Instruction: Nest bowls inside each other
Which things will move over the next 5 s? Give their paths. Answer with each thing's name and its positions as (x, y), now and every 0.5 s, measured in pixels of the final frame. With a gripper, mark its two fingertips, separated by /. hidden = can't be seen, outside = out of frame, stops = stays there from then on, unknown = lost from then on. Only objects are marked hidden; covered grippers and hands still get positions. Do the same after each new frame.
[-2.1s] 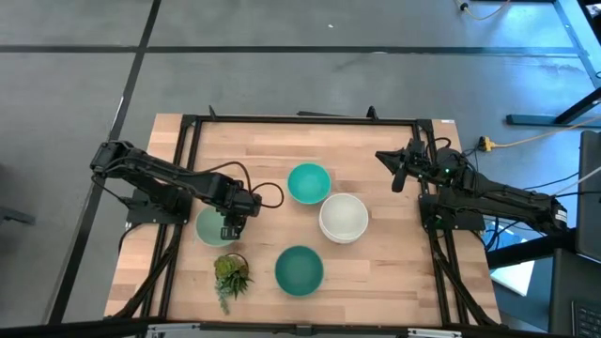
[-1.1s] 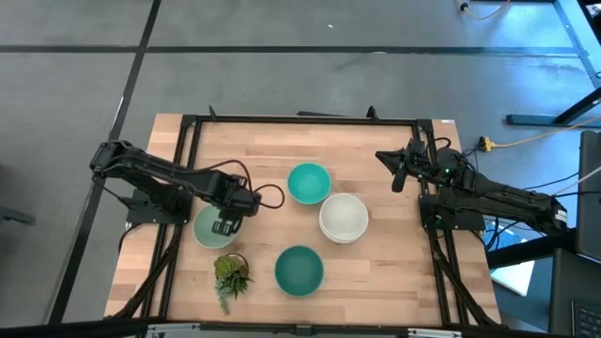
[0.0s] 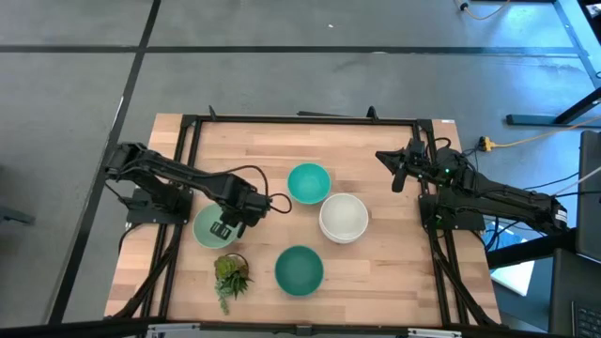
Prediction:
pale green bowl: (215, 226) (216, 229) (227, 236) (248, 212) (295, 180) (321, 184) (335, 206) (339, 213) (338, 216) (322, 217) (310, 217)
white bowl: (344, 219) (344, 219) (344, 219) (344, 219) (344, 219) (344, 219) (344, 219) (343, 219) (339, 220) (321, 222) (310, 222)
robot's left gripper: (239, 215)/(236, 220) (238, 217)/(236, 221) (238, 215)/(238, 216) (251, 195)/(251, 195) (296, 154)/(296, 155) (321, 162)/(321, 162) (339, 182)/(339, 182) (344, 191)/(344, 191) (336, 195)/(336, 195) (320, 196)/(320, 196) (304, 197)/(304, 198)

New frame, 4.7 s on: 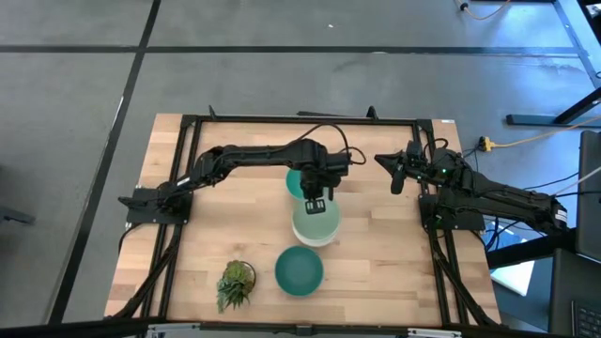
robot's left gripper: (313, 197)/(313, 198) (305, 196)/(305, 198) (306, 195)/(306, 200) (322, 174)/(322, 183) (303, 136)/(303, 146) (272, 139)/(272, 150) (243, 154)/(243, 164) (244, 161)/(244, 171) stops
robot's right gripper: (375, 158)/(375, 157) (375, 158)/(375, 157) (375, 158)/(375, 157) (375, 158)/(375, 156) (375, 158)/(376, 157) (375, 157)/(376, 156) (370, 160)/(370, 159) (343, 154)/(344, 153) (313, 151)/(317, 147) (317, 160)/(324, 152) (323, 162)/(330, 154)

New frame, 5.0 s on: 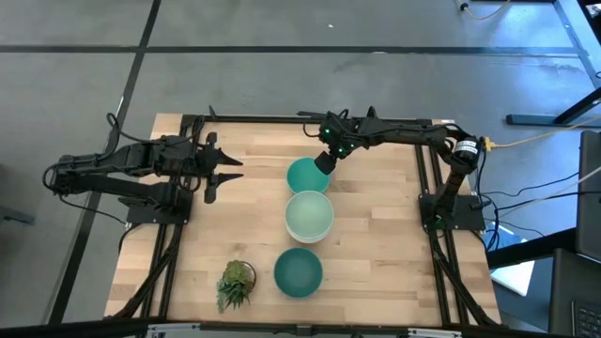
turquoise bowl: (308, 177) (308, 177) (309, 177) (310, 179) (311, 185) (312, 190) (311, 200) (309, 209) stops
robot's right gripper: (323, 162)/(330, 154) (322, 164)/(329, 157) (320, 168)/(326, 162) (323, 165)/(323, 165) (321, 148)/(321, 148) (323, 152)/(323, 152) (312, 184)/(313, 183) (313, 191)/(313, 190) (311, 195)/(312, 193) (310, 195)/(311, 190) (307, 164)/(308, 159)

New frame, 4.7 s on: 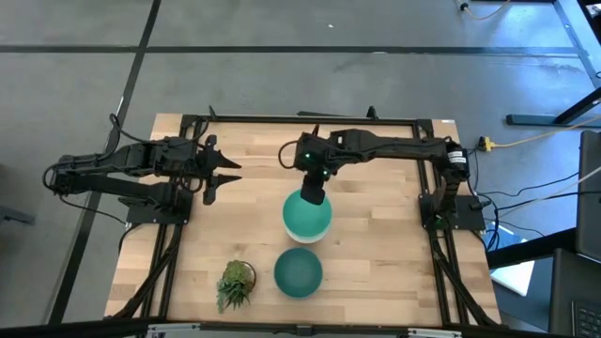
robot's left gripper: (241, 168)/(242, 177) (242, 168)/(242, 177) (264, 192)/(263, 201) (280, 233)/(276, 243) (279, 271)/(275, 280) (278, 285)/(274, 294) (289, 287)/(284, 295) (288, 290)/(283, 299) (291, 286)/(286, 294) (290, 286)/(287, 293) (289, 288)/(289, 289)
robot's right gripper: (305, 189)/(307, 185) (322, 157)/(324, 151) (344, 171)/(346, 166) (352, 177)/(354, 173) (352, 181)/(353, 177) stops

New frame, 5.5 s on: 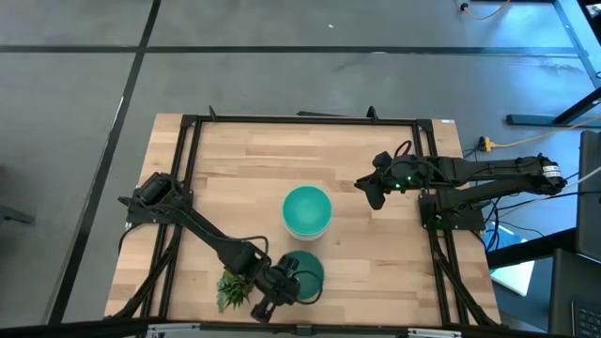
dark green bowl: (300, 275) (303, 248) (304, 211) (305, 216) stops
robot's left gripper: (291, 297)/(291, 297) (296, 278)/(296, 278) (302, 233)/(302, 233) (301, 242)/(301, 242) (302, 238)/(301, 243) (308, 238)/(305, 250) (319, 236)/(315, 249) (312, 217)/(309, 233) (272, 177)/(271, 193) (251, 155)/(253, 168) (245, 145)/(248, 157)
robot's right gripper: (354, 185)/(356, 182) (355, 186)/(357, 183) (355, 186)/(357, 183) (356, 186)/(358, 183) (356, 186)/(358, 183) (356, 186)/(358, 183) (356, 187)/(358, 183) (359, 188)/(361, 184) (368, 162)/(370, 157) (378, 147)/(380, 142) (380, 134)/(383, 130)

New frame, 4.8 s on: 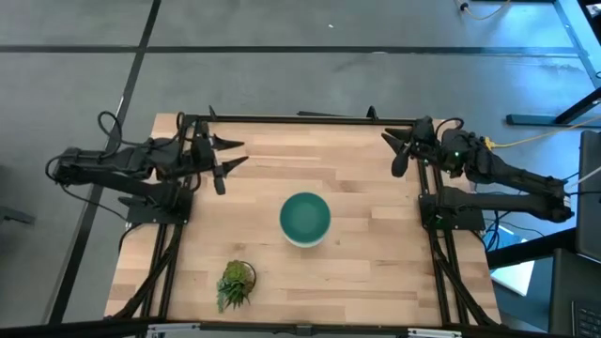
robot's right gripper: (382, 135)/(385, 131) (374, 141)/(377, 137) (373, 143)/(375, 140) (374, 142)/(376, 138) (374, 137)/(377, 134) stops

